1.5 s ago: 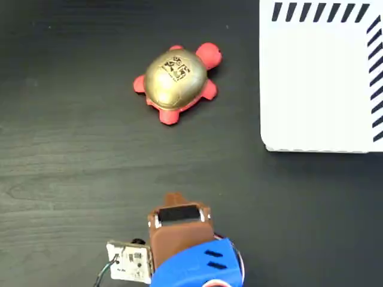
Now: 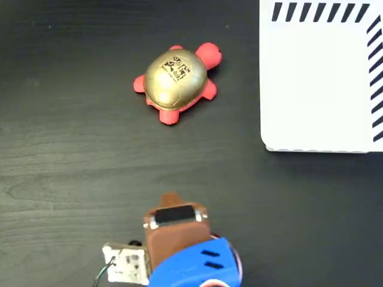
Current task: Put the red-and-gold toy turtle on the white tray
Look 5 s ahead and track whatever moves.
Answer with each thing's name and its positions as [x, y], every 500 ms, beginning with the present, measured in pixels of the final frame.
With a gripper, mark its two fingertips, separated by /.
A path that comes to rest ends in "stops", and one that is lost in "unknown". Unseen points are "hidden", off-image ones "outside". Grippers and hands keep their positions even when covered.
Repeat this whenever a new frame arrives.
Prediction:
red-and-gold toy turtle: [177, 82] [177, 82] [177, 82] [177, 82] [177, 82] [177, 82] [177, 82] [177, 82] [177, 79] [177, 76] [177, 73]
brown robot gripper: [168, 194]/[172, 196] [157, 144]/[164, 150] [146, 93]/[155, 104] [150, 57]/[177, 89] [142, 51]/[188, 93] [146, 44]/[196, 92] [147, 41]/[193, 94] [151, 46]/[194, 97] [157, 48]/[193, 96] [162, 48]/[192, 95] [168, 48]/[191, 93]

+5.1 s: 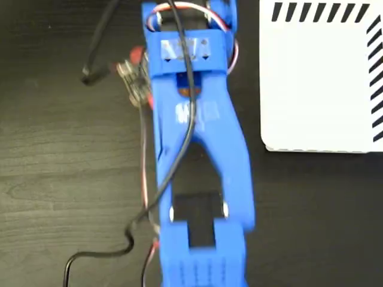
red-and-gold toy turtle: [174, 64] [228, 61] [282, 57] [325, 55] [327, 56] [326, 62] [322, 67] stops
brown robot gripper: [167, 37]/[187, 87] [226, 33]/[235, 84] [285, 29]/[284, 82] [332, 27]/[323, 80] [334, 28]/[325, 81] [339, 24]/[329, 85] [339, 20]/[331, 90] [348, 13]/[334, 71] [306, 17]/[292, 52] [179, 53]/[180, 63] [162, 154]/[166, 157]

